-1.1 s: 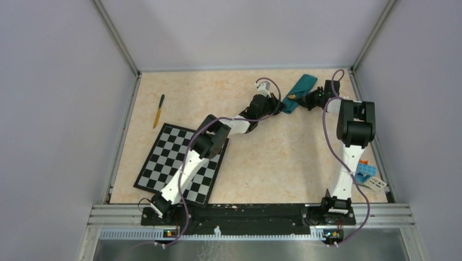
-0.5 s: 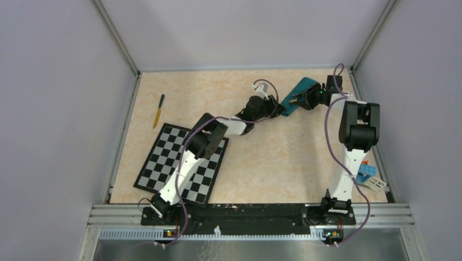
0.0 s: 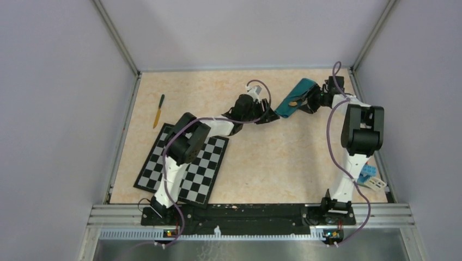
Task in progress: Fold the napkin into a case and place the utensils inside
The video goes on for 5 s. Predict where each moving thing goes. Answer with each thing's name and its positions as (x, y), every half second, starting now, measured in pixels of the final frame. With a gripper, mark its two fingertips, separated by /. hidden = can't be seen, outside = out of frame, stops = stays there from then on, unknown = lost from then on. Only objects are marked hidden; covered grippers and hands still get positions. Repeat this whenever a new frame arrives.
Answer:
gold knife with dark handle: (159, 111) hidden (159, 111) (155, 108) (151, 105) (191, 97) (226, 103) (234, 104) (255, 104) (290, 107) (294, 114)
robot's left gripper: (272, 118)/(279, 117) (196, 96)/(210, 93) (153, 104)/(166, 101) (158, 103)/(163, 102) (150, 94)/(150, 94) (179, 64)/(179, 64) (229, 90)/(229, 90) (232, 87)/(232, 87) (237, 90)/(247, 89) (274, 113)/(275, 113) (281, 113)/(281, 113)
robot's right gripper: (293, 102)/(297, 108) (260, 115)/(269, 117) (255, 133)/(263, 132) (257, 135)/(266, 134) (259, 136)/(268, 135) (244, 124)/(252, 122) (231, 119)/(235, 118) (236, 124)/(237, 124) (261, 117)/(261, 117) (288, 120)/(288, 120) (291, 126)/(291, 126)

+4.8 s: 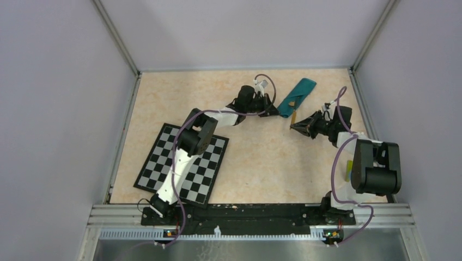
gold knife with dark handle: (295, 112) (294, 113) (295, 109) (295, 107) (295, 104) (295, 100) (297, 99) (297, 98) (296, 98) (295, 100) hidden
robot's left gripper: (281, 114)/(281, 114) (284, 108)/(284, 108) (283, 112)/(283, 112) (283, 112)/(283, 112) (283, 112)/(283, 112) (283, 112)/(283, 112) (283, 112)/(283, 112) (283, 112)/(283, 112) (283, 112)/(283, 112) (279, 114)/(282, 114) (265, 96)/(273, 98)
robot's right gripper: (291, 126)/(291, 126) (291, 126)/(291, 126) (291, 122)/(291, 122) (291, 121)/(291, 121) (290, 116)/(290, 116) (287, 107)/(287, 107) (288, 102)/(288, 102) (286, 102)/(286, 103) (287, 100)/(289, 106) (289, 97)/(297, 102) (285, 104)/(298, 103)

